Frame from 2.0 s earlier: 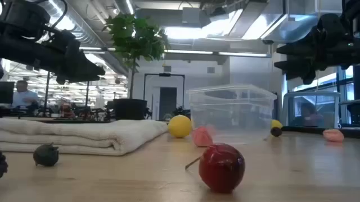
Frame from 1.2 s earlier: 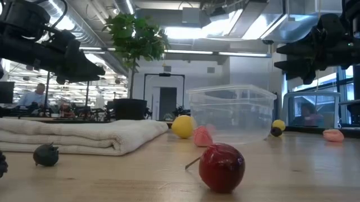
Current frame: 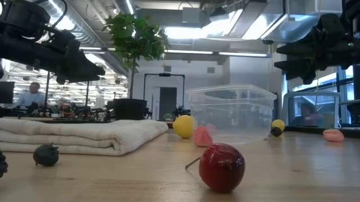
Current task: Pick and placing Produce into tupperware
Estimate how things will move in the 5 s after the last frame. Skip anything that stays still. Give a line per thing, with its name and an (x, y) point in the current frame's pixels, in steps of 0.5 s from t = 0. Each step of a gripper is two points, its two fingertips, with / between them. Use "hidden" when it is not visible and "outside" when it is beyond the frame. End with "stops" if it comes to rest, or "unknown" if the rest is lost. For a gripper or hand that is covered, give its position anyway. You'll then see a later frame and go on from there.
robot's right gripper: (276, 52)/(273, 65) (276, 52)/(273, 65) (276, 50)/(273, 63) (277, 40)/(273, 57) (277, 13)/(273, 32) (258, 43)/(259, 50) (271, 82)/(266, 82) (273, 108)/(263, 107) (277, 126)/(264, 125) (295, 142)/(280, 140) (288, 140)/(280, 139)

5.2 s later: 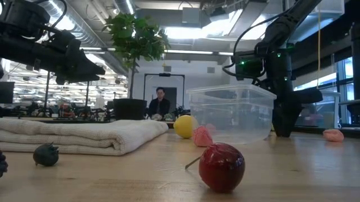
dark blue berry: (282, 132) (261, 91) (238, 78) (234, 102) (232, 122) (225, 130) stops
robot's right gripper: (287, 140)/(281, 139) (267, 98)/(265, 98) (229, 65)/(227, 68) (236, 114)/(232, 115) (237, 119)/(232, 119) (250, 103)/(242, 105) (280, 59)/(279, 65) (319, 100)/(324, 102) (331, 121)/(334, 121) (336, 138)/(339, 138) (338, 143)/(340, 143)

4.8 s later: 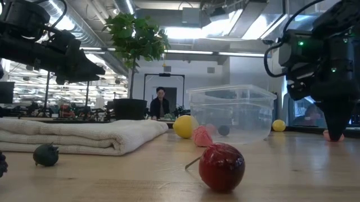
pink fruit segment: (333, 135) (334, 133) (274, 81) (232, 67) (232, 108) (230, 121) (228, 131) stops
robot's right gripper: (336, 141)/(338, 141) (337, 141)/(338, 141) (261, 68)/(262, 73) (232, 77)/(233, 80) (228, 111)/(227, 112) (233, 105)/(233, 109) (274, 65)/(271, 69) (325, 107)/(318, 105) (324, 113)/(322, 111) (313, 119)/(325, 116) (315, 128)/(326, 126)

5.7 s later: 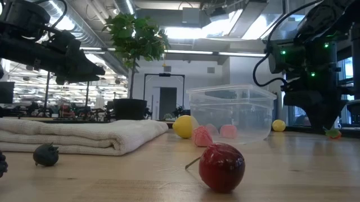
red radish with green leaves: (333, 134) (330, 131) (327, 129) (299, 119) (256, 103) (231, 100) (234, 118) (236, 131) stops
robot's right gripper: (318, 133)/(327, 130) (320, 132)/(325, 131) (322, 131)/(322, 131) (258, 78)/(258, 78) (221, 55)/(221, 55) (228, 100)/(228, 100) (228, 99)/(229, 100) (233, 95)/(234, 98) (300, 51)/(291, 63) (328, 40)/(310, 51) outside

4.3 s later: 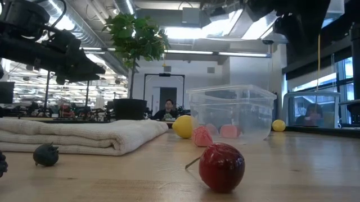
small red fruit: hidden hidden hidden hidden hidden hidden (295, 43) (261, 60) (237, 94) (236, 112) (238, 126)
robot's right gripper: (312, 47)/(301, 56) outside/(351, 37) outside outside outside outside outside (240, 51)/(241, 55) (231, 102)/(232, 103) (233, 115)/(235, 115) (234, 113)/(236, 114)

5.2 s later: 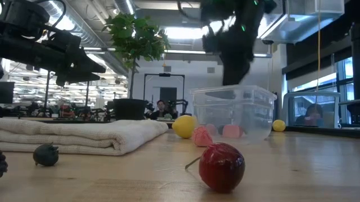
dark blue berry: (223, 130) (223, 130) (223, 130) (222, 130) (215, 128) (208, 127) stops
pink fruit segment: (231, 131) (231, 131) (231, 131) (233, 130) (228, 129) (222, 127) stops
red radish with green leaves: (238, 131) (238, 131) (238, 131) (238, 131) (232, 129) (226, 127) stops
clear plastic container: (234, 114) (234, 114) (234, 114) (232, 115) (227, 116) (222, 117) stops
robot's left gripper: (100, 78)/(105, 72) (100, 79)/(105, 72) (99, 79)/(104, 73) (99, 79)/(104, 73) (99, 79)/(104, 73) (99, 79)/(104, 73) (99, 79)/(104, 73) (99, 79)/(104, 73) (99, 79)/(105, 72) (100, 78)/(105, 71) (109, 43)/(108, 33)
robot's right gripper: (223, 90)/(226, 93) (211, 13)/(206, 31) (226, 66)/(223, 72) (252, 102)/(252, 102) (247, 108)/(247, 108) (244, 108)/(244, 108) (257, 90)/(257, 90) (252, 37)/(253, 38) (255, 38)/(258, 41) (253, 39)/(260, 44) (251, 41)/(258, 46)

